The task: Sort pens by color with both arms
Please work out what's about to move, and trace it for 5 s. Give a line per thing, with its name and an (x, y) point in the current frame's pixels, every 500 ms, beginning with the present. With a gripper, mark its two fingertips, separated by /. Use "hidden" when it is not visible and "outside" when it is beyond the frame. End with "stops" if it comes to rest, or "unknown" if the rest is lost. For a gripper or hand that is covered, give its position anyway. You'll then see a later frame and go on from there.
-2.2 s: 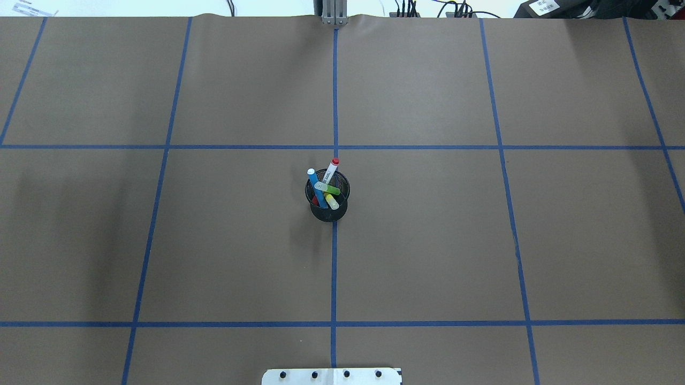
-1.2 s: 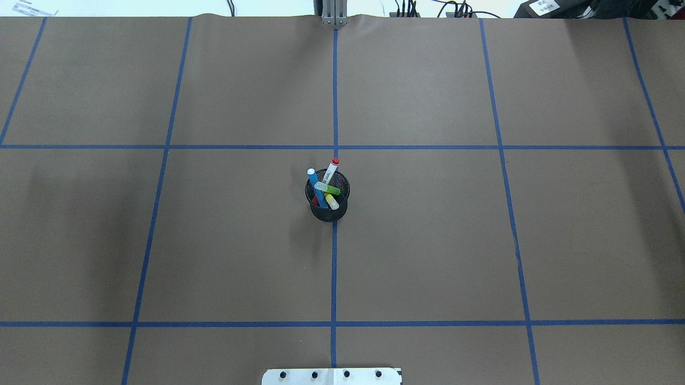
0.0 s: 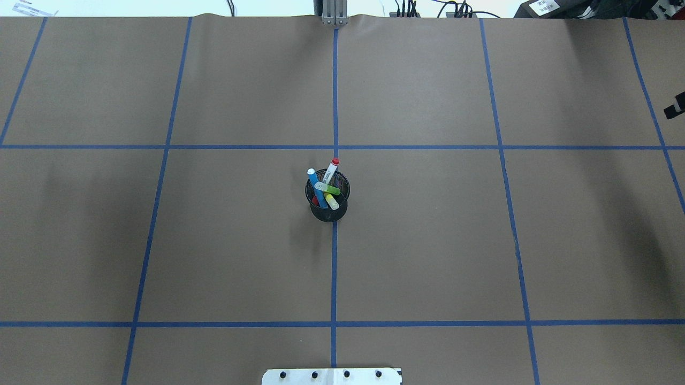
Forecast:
robot's right gripper: (668, 115)/outside (596, 118)/(632, 114) (518, 118)/(555, 114) (452, 131)/(492, 127) (409, 139)/(451, 136) (359, 151)/(405, 149) (311, 155)/(357, 153) (286, 159)/(328, 157) (287, 171)/(321, 169) (294, 177)/(321, 175) (298, 179)/(321, 177)

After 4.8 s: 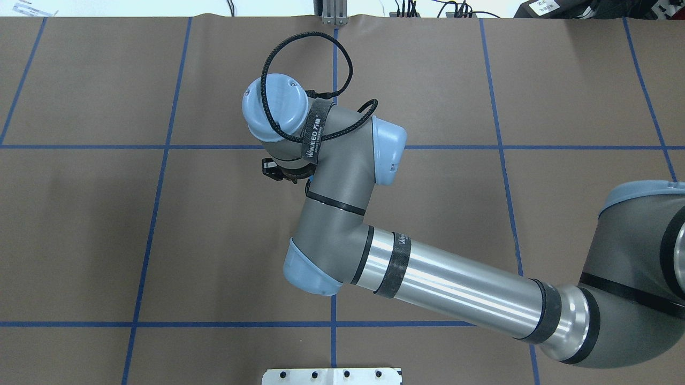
blue marker: (318, 190) (318, 190) (317, 191) (316, 193) (314, 194) (314, 182) (332, 153) (354, 121) (384, 127) (383, 136) (381, 151)
robot's right gripper: (296, 179)/(321, 177) (299, 179)/(320, 177) (300, 177)/(316, 176) (303, 177)/(314, 176) (303, 176)/(311, 175) (303, 162)/(312, 162) (316, 132)/(325, 131) (343, 94)/(353, 94) (376, 97)/(385, 97) (376, 109)/(384, 109) (375, 125)/(383, 125)

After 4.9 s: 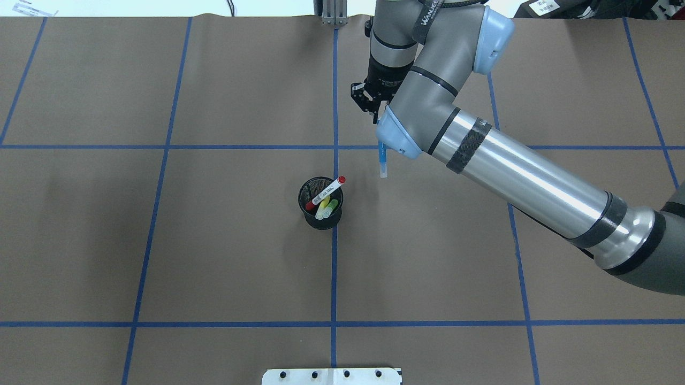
blue marker: (382, 148) (377, 162) (376, 166) stops
robot's left gripper: outside outside outside outside outside outside outside outside/(2, 60) (53, 73)/(105, 61) (152, 104)/(202, 87) (256, 141)/(301, 120)
robot's right gripper: (376, 121)/(384, 121) (371, 137)/(379, 138) (370, 140)/(378, 140) (371, 140)/(378, 140) (370, 139)/(379, 139) (364, 137)/(388, 139) (363, 135)/(396, 138) (414, 134)/(452, 135) (482, 123)/(520, 120) (543, 114)/(582, 106) (593, 121)/(629, 108)

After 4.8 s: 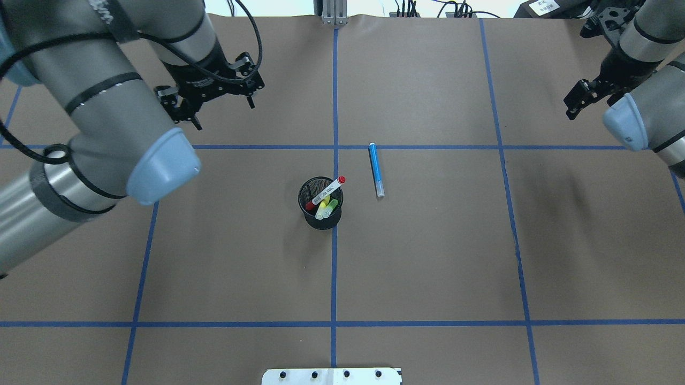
robot's left gripper: (204, 126)/(252, 106) (302, 147)/(343, 125) (327, 151)/(364, 133) (331, 176)/(363, 163) (330, 186)/(355, 177) (330, 190)/(351, 183) (330, 190)/(346, 185) (330, 189)/(340, 185) (331, 188)/(338, 185) (329, 186)/(337, 184) (335, 178)/(344, 176)
robot's right gripper: (570, 117)/(608, 106) (606, 124)/(642, 110) (615, 129)/(650, 114) stops

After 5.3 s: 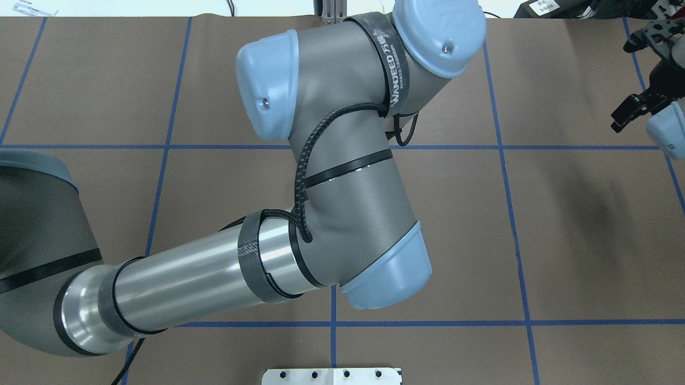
blue marker: hidden (377, 170) (377, 170) (377, 170) hidden hidden hidden hidden (397, 166) hidden (398, 166)
red and white marker: hidden hidden hidden hidden hidden (362, 150) (363, 157) (357, 164) (346, 169) (339, 171) (339, 171)
robot's left gripper: (337, 157)/(347, 155) (338, 118)/(347, 115) (331, 97)/(339, 94) (344, 102)/(351, 98) (353, 121)/(360, 116) (361, 145)/(368, 141) (363, 153)/(370, 148) (359, 156)/(376, 145) (361, 153)/(396, 133) (344, 153)/(389, 137) (285, 145)/(337, 138)
robot's right gripper: (616, 129)/(651, 114) (616, 128)/(651, 113) (616, 128)/(651, 113) (615, 128)/(650, 113) (615, 128)/(650, 112) (615, 128)/(651, 113) (616, 128)/(651, 113) (616, 129)/(651, 113) (615, 128)/(650, 113) (607, 123)/(642, 109) (583, 110)/(619, 99)

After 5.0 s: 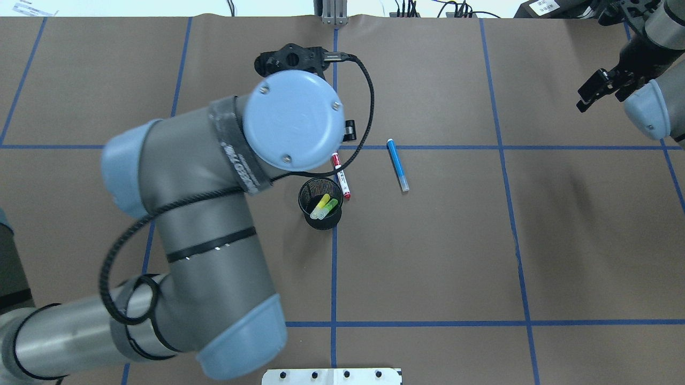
robot's left gripper: (280, 143)/(332, 137) (186, 108)/(243, 112) (76, 74)/(134, 86) outside/(56, 68) outside/(5, 47) outside stops
robot's right gripper: (581, 109)/(617, 99) (537, 109)/(574, 102) (498, 117)/(538, 113) (451, 130)/(493, 128) (407, 145)/(451, 145) (373, 167)/(418, 169) (347, 190)/(392, 192) (328, 210)/(373, 212) (316, 212)/(351, 214) (310, 211)/(340, 213) (317, 213)/(344, 215)

